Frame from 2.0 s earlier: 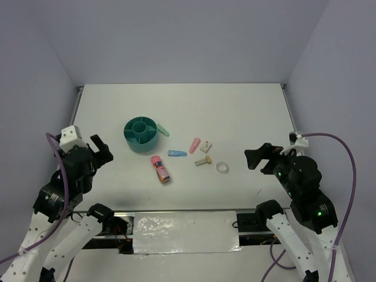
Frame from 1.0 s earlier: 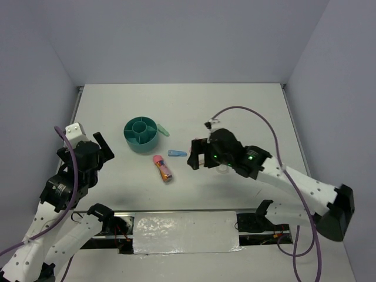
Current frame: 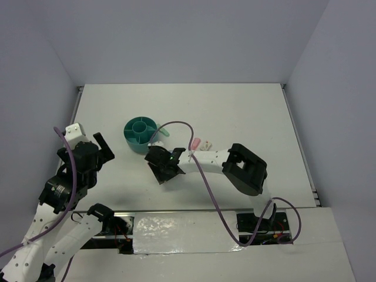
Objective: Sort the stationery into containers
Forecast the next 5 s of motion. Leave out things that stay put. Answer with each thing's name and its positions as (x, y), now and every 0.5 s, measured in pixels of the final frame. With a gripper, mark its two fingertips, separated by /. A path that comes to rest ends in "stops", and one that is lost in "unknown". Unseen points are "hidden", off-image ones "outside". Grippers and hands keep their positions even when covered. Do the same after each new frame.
pink-capped tube of pens: hidden (163, 174) (168, 163) (168, 162) (160, 167) (152, 153) (140, 129) (138, 121) (137, 120) (139, 124) (140, 127)
robot's left gripper: (83, 155)/(106, 145) (92, 152)/(114, 145) (139, 149)/(151, 150) (155, 153)/(162, 156) (159, 155)/(163, 157) (147, 141)/(155, 140) (128, 110)/(138, 107) (126, 107)/(136, 103) (126, 112)/(136, 108) (125, 114)/(139, 109) (126, 113)/(146, 107)
robot's right gripper: (161, 180)/(171, 175) (167, 190)/(176, 183) (172, 178)/(178, 170) (168, 177)/(175, 168) (159, 181)/(165, 171) (180, 165)/(196, 153) (209, 166)/(225, 160) (209, 169)/(226, 164) stops

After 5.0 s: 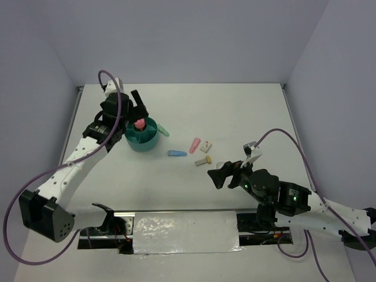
clear tape roll: (222, 167) (222, 167) (222, 167) (223, 168) (214, 160) (203, 165) (197, 166) hidden hidden hidden hidden
robot's left gripper: (125, 113)/(144, 107) (169, 142)/(188, 147) (174, 155)/(194, 161) (167, 161)/(186, 168) (173, 168)/(191, 173) (188, 163)/(203, 167) (193, 165)/(196, 165) (146, 135)/(151, 134) (118, 125)/(123, 123) (123, 126)/(127, 124) (112, 109)/(116, 108)
robot's right gripper: (208, 171)/(225, 165) (217, 165)/(231, 166) (231, 166)/(239, 168) (225, 168)/(229, 169) (219, 161)/(219, 161) (203, 166)/(203, 166) (199, 166)/(199, 166) (202, 159)/(217, 159) (206, 166)/(222, 165) (206, 168)/(222, 166) (206, 170)/(223, 166)

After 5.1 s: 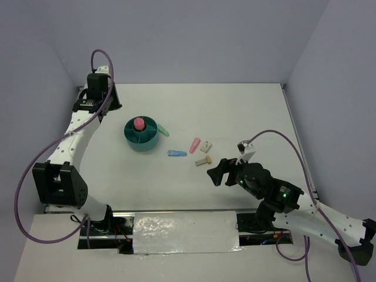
robot's left gripper: (113, 103)/(118, 102) (127, 111)/(131, 112) (130, 115)/(133, 116) (122, 115)/(138, 119) (103, 107)/(123, 106) (89, 135)/(109, 128) (96, 144)/(116, 139) (100, 143)/(120, 139) (103, 142)/(122, 139) stops
robot's right gripper: (208, 171)/(224, 167) (210, 174)/(226, 169) (209, 175)/(225, 169) (209, 175)/(225, 169) (207, 175)/(225, 169) (199, 157)/(213, 155) (173, 131)/(182, 127) (166, 129)/(174, 125) (163, 134)/(171, 130) (164, 132)/(171, 129) (167, 132)/(172, 129)

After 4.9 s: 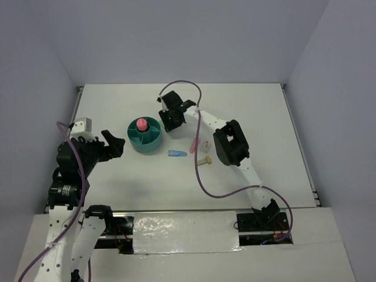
green highlighter: (164, 127) (165, 126) (182, 129) (173, 139) (166, 147) (151, 144) (133, 140) hidden hidden hidden (135, 140)
robot's left gripper: (104, 142)/(123, 139) (104, 142)/(124, 139) (113, 139)/(131, 138) (146, 132)/(158, 132) (160, 137)/(169, 137) (161, 135)/(164, 135) (121, 129)/(124, 128) (113, 125)/(115, 123) (119, 125)/(122, 123) (114, 131)/(128, 119) (113, 131)/(132, 124)
robot's right gripper: (167, 132)/(171, 130) (170, 131)/(173, 130) (186, 140)/(189, 138) (174, 149)/(177, 146) (170, 156)/(174, 153) (164, 160)/(176, 149) (180, 156)/(199, 147) (189, 164)/(207, 156) (188, 167)/(206, 159) (183, 168)/(200, 158) (179, 159)/(187, 149)

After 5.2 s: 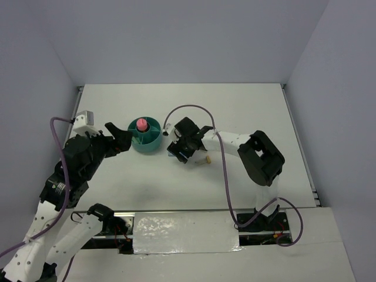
blue highlighter: (177, 153) (176, 157) (171, 170) (160, 164) (157, 162) hidden hidden hidden (134, 136) stops
robot's left gripper: (113, 137)/(132, 132) (118, 147)/(137, 144) (131, 153)/(147, 151) (150, 154)/(159, 155) (156, 153)/(158, 154) (128, 139)/(131, 137) (119, 126)/(122, 124) (120, 130)/(130, 122) (118, 128)/(134, 118) (113, 142)/(133, 142) (117, 150)/(136, 150)
robot's right gripper: (180, 160)/(187, 150) (180, 158)/(182, 154) (173, 175)/(175, 172) (162, 170)/(165, 166) (160, 167)/(163, 163) (171, 159)/(188, 146) (180, 167)/(196, 154) (181, 171)/(196, 158) (190, 147)/(210, 146) (186, 144)/(199, 146) (192, 146)/(196, 147)

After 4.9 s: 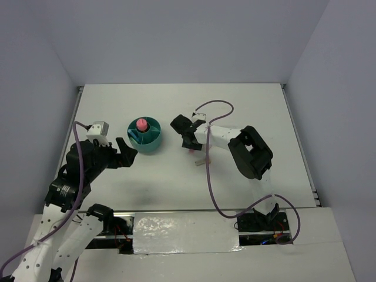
pink highlighter: (194, 145) (187, 150) (173, 157) (169, 163) (157, 155) (142, 143) hidden (135, 140) stops
robot's left gripper: (117, 150)/(136, 150) (126, 150)/(143, 149) (156, 154)/(167, 152) (168, 155)/(170, 155) (155, 147)/(157, 147) (130, 130)/(132, 128) (126, 127)/(133, 123) (114, 134)/(132, 123) (119, 142)/(139, 139) (122, 151)/(141, 153) (122, 151)/(141, 153)
robot's right gripper: (190, 146)/(198, 147) (190, 153)/(194, 153) (172, 163)/(175, 159) (169, 168)/(172, 163) (174, 161)/(192, 149) (195, 161)/(214, 153) (199, 165)/(218, 156) (207, 153)/(227, 151) (205, 154)/(221, 155) (199, 145)/(211, 148) (200, 144)/(205, 145)

